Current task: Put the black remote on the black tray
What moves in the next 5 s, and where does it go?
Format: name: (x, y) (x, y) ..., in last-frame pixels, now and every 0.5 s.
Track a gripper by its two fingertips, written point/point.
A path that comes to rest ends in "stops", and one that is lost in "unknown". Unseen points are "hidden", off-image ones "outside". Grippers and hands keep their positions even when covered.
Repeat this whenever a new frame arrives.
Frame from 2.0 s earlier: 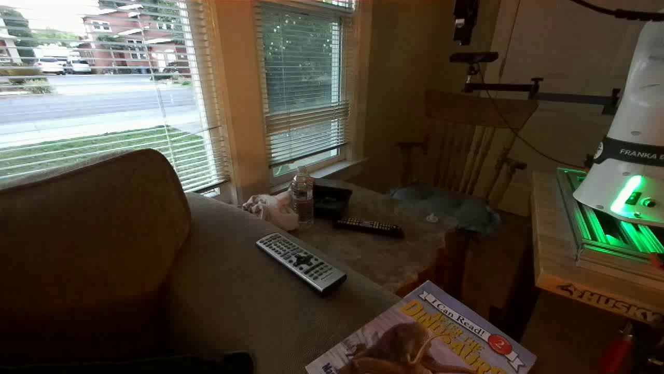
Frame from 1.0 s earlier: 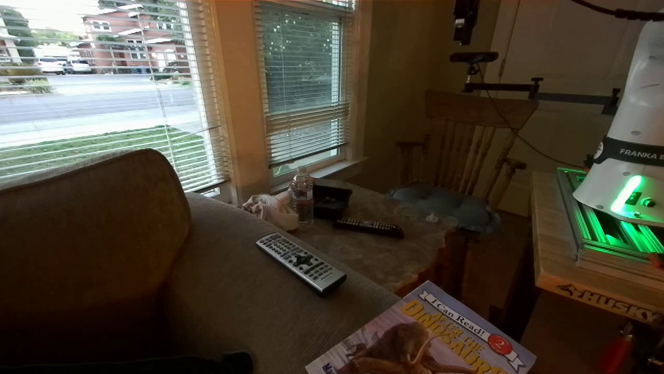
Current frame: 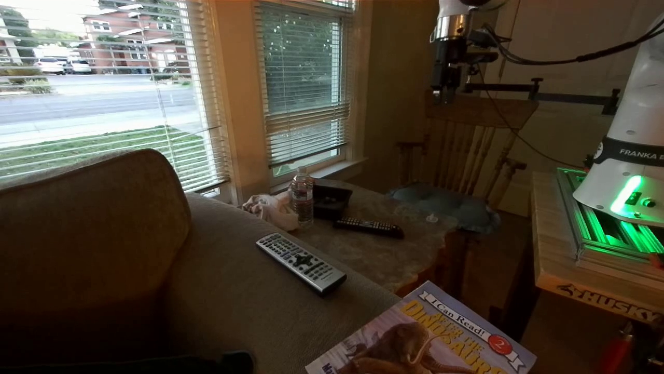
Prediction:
gripper: (449, 102)/(437, 104) (429, 116)/(421, 119) (429, 119)/(420, 122) (413, 143)/(409, 147) (386, 169)/(385, 178) (379, 175)/(379, 184) (378, 179)/(377, 188) (370, 195)/(368, 204) (363, 211)/(360, 221) (359, 217)/(353, 227) (357, 222)/(353, 230)

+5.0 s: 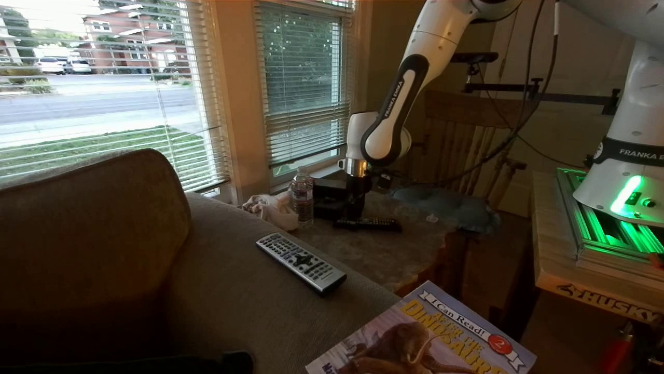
black remote: (367, 224) (364, 226) (361, 230) (352, 222) stops
gripper: (357, 222)/(353, 230) (355, 224)/(351, 231) (351, 229)/(347, 235) (342, 222)/(339, 229) (346, 189)/(342, 196) (360, 182)/(356, 189) (376, 182)/(371, 194) (378, 194)/(375, 207) (366, 206)/(363, 219) (356, 212)/(354, 224) (352, 220)/(350, 230)

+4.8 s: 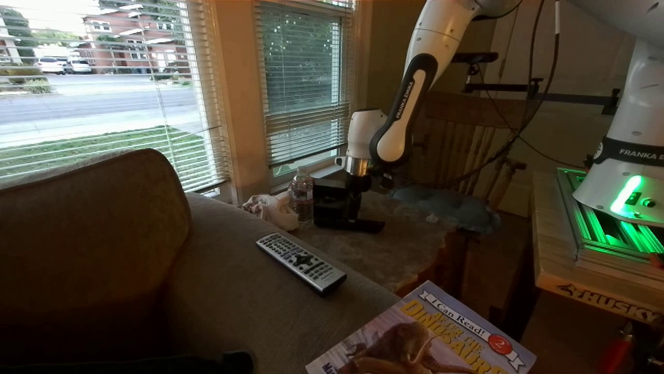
black remote: (350, 224) (349, 225) (348, 225) (347, 227) (350, 223) (362, 203) (375, 180) (375, 168) (367, 163) (360, 160) (350, 167)
gripper: (353, 216)/(351, 228) (351, 222)/(349, 229) (350, 223)/(349, 230) (348, 231)/(348, 239) (350, 224)/(351, 232) (369, 202)/(368, 210) (383, 179)/(380, 186) (375, 163)/(370, 168) (365, 160)/(359, 165) (364, 161)/(359, 166) (351, 166)/(347, 171)

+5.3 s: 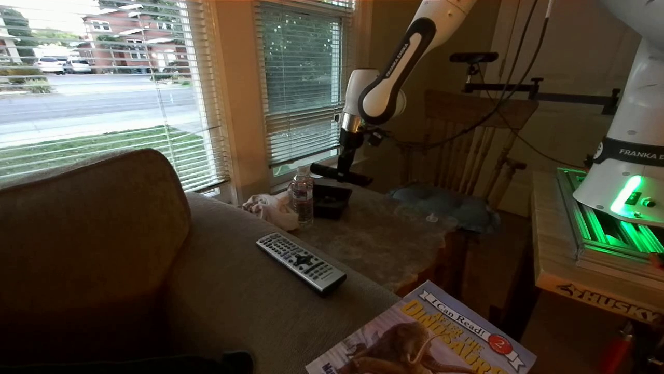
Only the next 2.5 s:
black remote: (341, 175) (337, 179) (333, 184) stops
gripper: (344, 177)/(340, 181) (339, 184)/(335, 189) (334, 185)/(330, 190) (333, 182)/(327, 189) (330, 179)/(323, 188) (344, 174)/(338, 184)

